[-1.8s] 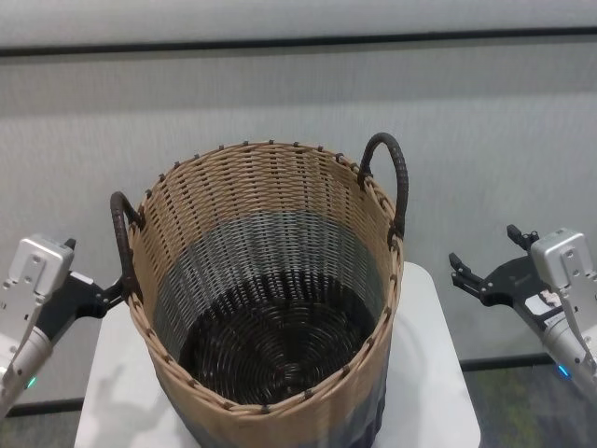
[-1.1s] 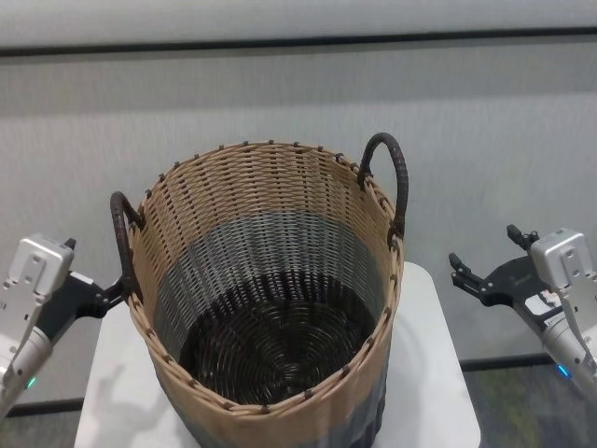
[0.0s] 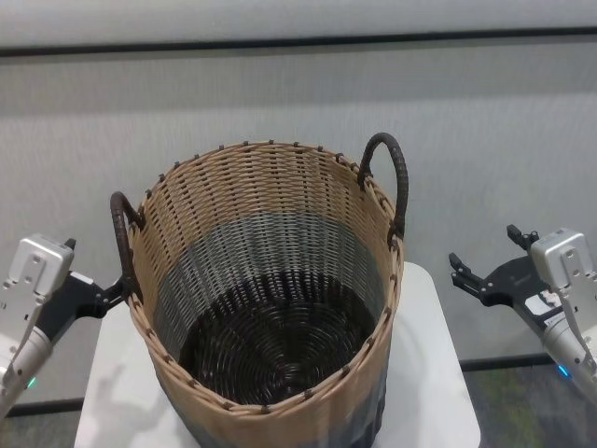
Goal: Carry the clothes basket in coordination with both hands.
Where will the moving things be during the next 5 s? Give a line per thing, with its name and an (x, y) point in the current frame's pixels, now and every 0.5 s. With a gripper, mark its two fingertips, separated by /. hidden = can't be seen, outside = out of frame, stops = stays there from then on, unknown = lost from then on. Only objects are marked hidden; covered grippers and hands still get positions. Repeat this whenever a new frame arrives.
robot's left gripper: (71, 233)/(126, 259) (65, 237)/(121, 263) (38, 247)/(96, 271) (28, 223)/(88, 248) (55, 192)/(114, 221) (46, 191)/(106, 220) outside/(58, 223) outside/(57, 222) (29, 209)/(86, 235) (58, 214)/(112, 242) (83, 219)/(134, 249)
robot's right gripper: (451, 256)/(503, 230) (446, 257)/(498, 230) (437, 254)/(489, 226) (449, 236)/(500, 210) (460, 223)/(509, 200) (455, 225)/(503, 201) (448, 228)/(496, 202) (442, 217)/(490, 188) (428, 207)/(476, 175) (405, 205)/(452, 173) (394, 207)/(441, 176)

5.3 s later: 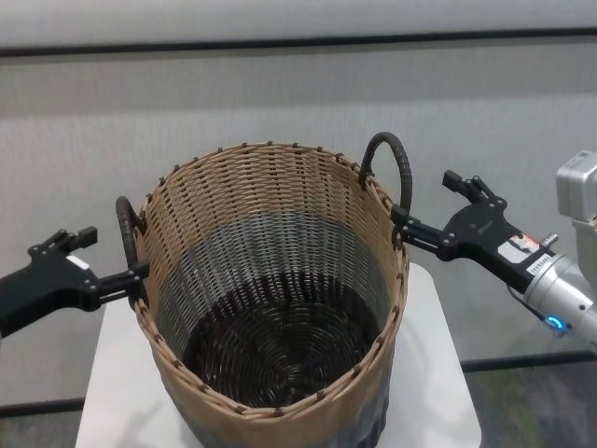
robot's left gripper: (95, 223)/(144, 253) (106, 223)/(154, 250) (111, 216)/(159, 242) (113, 209)/(161, 236) (117, 205)/(165, 232) stops
robot's right gripper: (392, 207)/(439, 176) (388, 203)/(435, 173) (382, 203)/(428, 173) (371, 205)/(416, 177) (360, 204)/(405, 176) (355, 197)/(399, 169) (352, 193)/(397, 165) (352, 190)/(397, 163) (355, 186)/(400, 160) (354, 187)/(400, 160) (356, 185)/(396, 162)

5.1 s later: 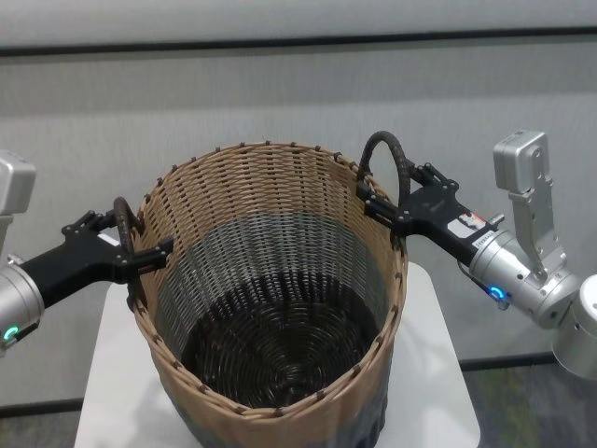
woven clothes basket: (270, 300) (270, 300) (269, 300) (269, 300) (267, 299) (266, 298) (266, 295) (263, 285) (249, 264) (245, 256) (241, 248)
robot's left gripper: (119, 203)/(167, 229) (119, 203)/(167, 229) (119, 203)/(167, 229) (123, 204)/(164, 227) (130, 208)/(156, 222) (137, 214)/(145, 219) (138, 216)/(140, 217) (131, 201)/(133, 201) (110, 159)/(112, 160) (94, 134)/(96, 135) (95, 131)/(97, 132)
robot's right gripper: (357, 185)/(395, 163) (365, 180)/(387, 167) (374, 178)/(382, 173) (378, 177)/(381, 176) (378, 177)/(381, 176) (378, 177)/(381, 176) (379, 176)/(382, 174) (380, 165)/(383, 164) (374, 149)/(377, 147) (371, 132)/(374, 130) (376, 132)/(379, 130)

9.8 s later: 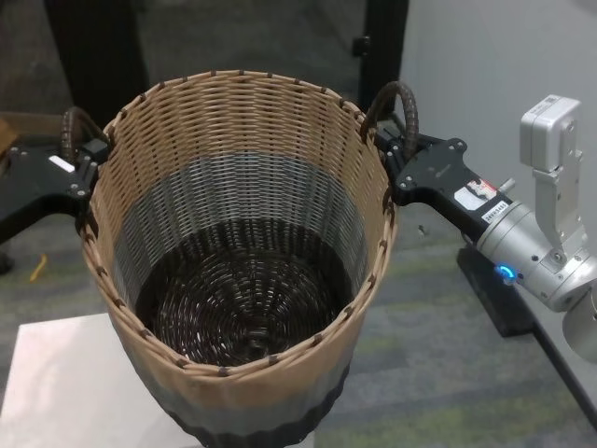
woven clothes basket: (241, 249) (241, 249) (241, 250) (224, 253) (210, 275) (196, 289) (186, 290) (186, 296) (188, 310) (177, 317) (169, 312)
robot's left gripper: (96, 133)/(97, 134) (96, 133)/(97, 134) (98, 136)/(99, 137) (89, 141)/(91, 142) (73, 160)/(75, 160) (65, 173)/(67, 174) (59, 176)/(61, 176) (62, 185)/(63, 186) (62, 208)/(64, 209) (51, 223)/(53, 224) (52, 224)/(54, 225)
robot's right gripper: (377, 133)/(380, 131) (377, 133)/(380, 131) (374, 136)/(377, 134) (361, 146)/(364, 144) (336, 168)/(339, 166) (310, 188)/(313, 185) (297, 200)/(299, 198) (290, 210)/(293, 207) (281, 218)/(284, 216) (270, 226)/(273, 224) (258, 228)/(261, 226)

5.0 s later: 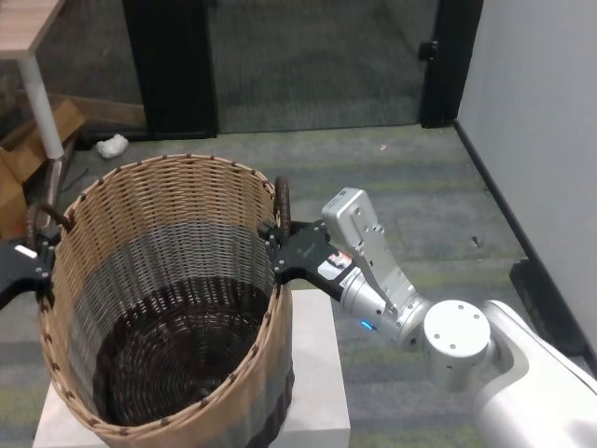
woven clothes basket: (169, 312) (175, 317) (176, 317) (176, 317) (176, 317) (176, 317) (170, 315) (164, 316) (157, 320) (153, 321) (152, 320)
robot's left gripper: (52, 224)/(54, 225) (66, 230)/(67, 231) (67, 232)/(69, 233) (67, 231)/(70, 233) (62, 225)/(78, 234) (53, 218)/(89, 237) (41, 210)/(89, 230) (38, 212)/(88, 229) (35, 223)/(85, 237) (29, 238)/(80, 247) (5, 239)/(61, 246)
robot's right gripper: (258, 228)/(261, 226) (257, 230)/(259, 228) (257, 230)/(260, 228) (257, 230)/(260, 227) (252, 232)/(262, 224) (242, 237)/(267, 216) (242, 236)/(281, 204) (248, 226)/(291, 191) stops

